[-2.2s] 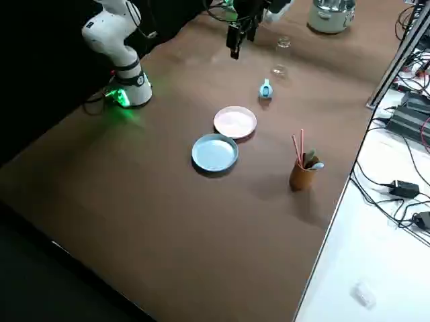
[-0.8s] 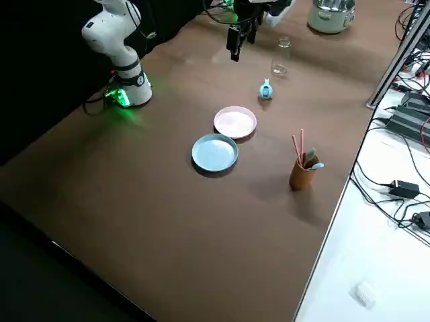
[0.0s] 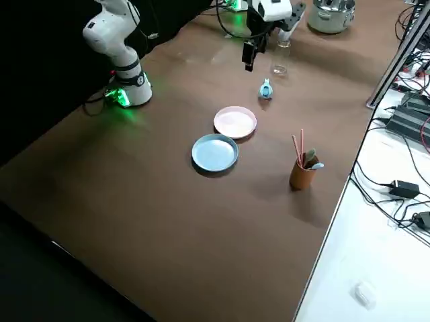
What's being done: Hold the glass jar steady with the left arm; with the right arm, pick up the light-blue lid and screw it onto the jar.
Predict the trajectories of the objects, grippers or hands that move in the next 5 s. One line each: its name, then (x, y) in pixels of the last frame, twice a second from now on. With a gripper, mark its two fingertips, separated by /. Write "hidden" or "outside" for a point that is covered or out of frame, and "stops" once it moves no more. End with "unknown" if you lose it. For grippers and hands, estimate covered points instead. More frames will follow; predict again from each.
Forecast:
left gripper: (249, 70)/(262, 52) (252, 70)/(266, 53) (256, 70)/(269, 53) (261, 75)/(273, 59) (267, 89)/(276, 71) (268, 97)/(276, 79) (267, 99)/(274, 81) (265, 101)/(272, 83) (265, 102)/(271, 84) stops
right gripper: outside outside outside (323, 29)/(335, 36) (311, 37)/(328, 47) (302, 46)/(321, 52) (292, 49)/(309, 55) (284, 52)/(299, 57) (281, 53)/(297, 59) (278, 54)/(296, 60) (277, 55)/(295, 61)

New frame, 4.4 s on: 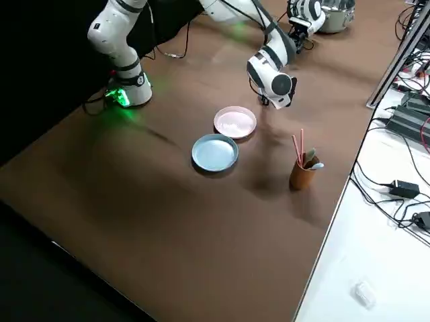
light-blue lid: (266, 91) hidden hidden hidden hidden hidden hidden (288, 49) (290, 42) (294, 35) (296, 29)
left gripper: (264, 103)/(270, 85) (264, 102)/(269, 86) (263, 101)/(269, 87) (264, 99)/(268, 89) (268, 94)/(272, 85) (273, 85)/(277, 76) (277, 69)/(283, 62) (282, 53)/(289, 47) (284, 45)/(293, 40) (287, 37)/(297, 33) (289, 31)/(300, 27)
right gripper: (278, 54)/(296, 60) (278, 55)/(295, 61) (277, 56)/(295, 62) (276, 57)/(294, 64) (275, 60)/(294, 67) (275, 64)/(293, 70) (274, 66)/(292, 72) stops

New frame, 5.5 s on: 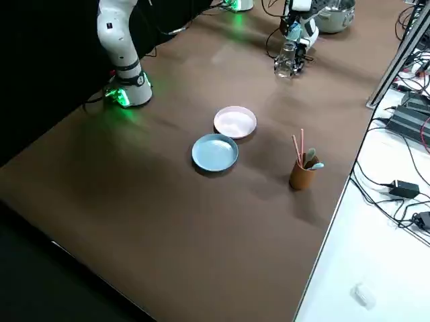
light-blue lid: (294, 32) (292, 32) (291, 32) (290, 34) (290, 36) (290, 39) (290, 42) stops
left gripper: (288, 33)/(299, 28) (289, 35)/(296, 27) (290, 37)/(292, 27) (290, 39)/(291, 29) (290, 40)/(290, 30) (290, 43)/(290, 33) (290, 46)/(290, 36) stops

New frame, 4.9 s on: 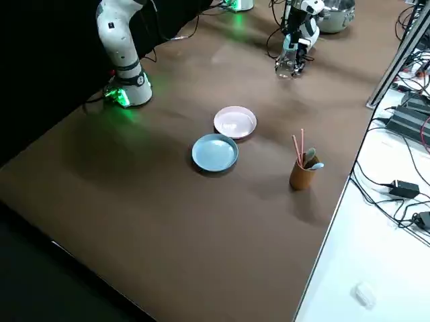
left gripper: (292, 47)/(290, 37) (292, 47)/(290, 37) (291, 46)/(291, 37) (291, 46)/(292, 37) (289, 45)/(295, 38) (287, 43)/(296, 39) (286, 42)/(298, 41) (286, 41)/(299, 43) (286, 40)/(299, 44) stops

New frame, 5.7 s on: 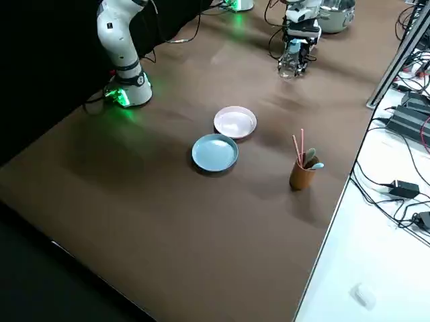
left gripper: (287, 43)/(302, 46) (286, 43)/(301, 46) (286, 43)/(301, 46) (285, 44)/(300, 47) (285, 47)/(301, 49) (283, 54)/(301, 53) (276, 70)/(299, 62) (267, 79)/(293, 65) (250, 62)/(266, 44) (244, 56)/(260, 39) (237, 58)/(255, 40)
right gripper: (279, 69)/(296, 74) (278, 69)/(296, 74) (278, 69)/(295, 74) (278, 69)/(295, 74) (278, 69)/(295, 74) (279, 69)/(296, 74) (280, 68)/(297, 74) (283, 67)/(299, 72) (288, 62)/(304, 69) (292, 56)/(310, 63) (300, 47)/(317, 57)

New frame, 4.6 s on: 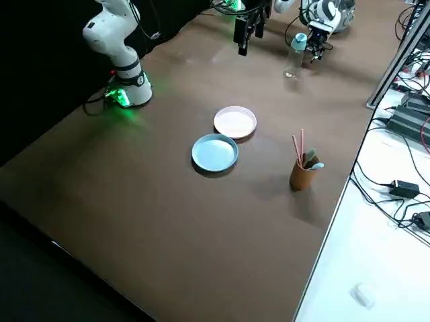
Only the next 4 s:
left gripper: (243, 55)/(259, 38) (236, 58)/(254, 41) (235, 56)/(253, 38) (235, 51)/(253, 34) (236, 47)/(253, 29) stops
right gripper: (293, 55)/(312, 62) (301, 45)/(318, 56) (313, 33)/(328, 44) (324, 21)/(339, 29) (336, 8)/(350, 15) outside outside outside outside

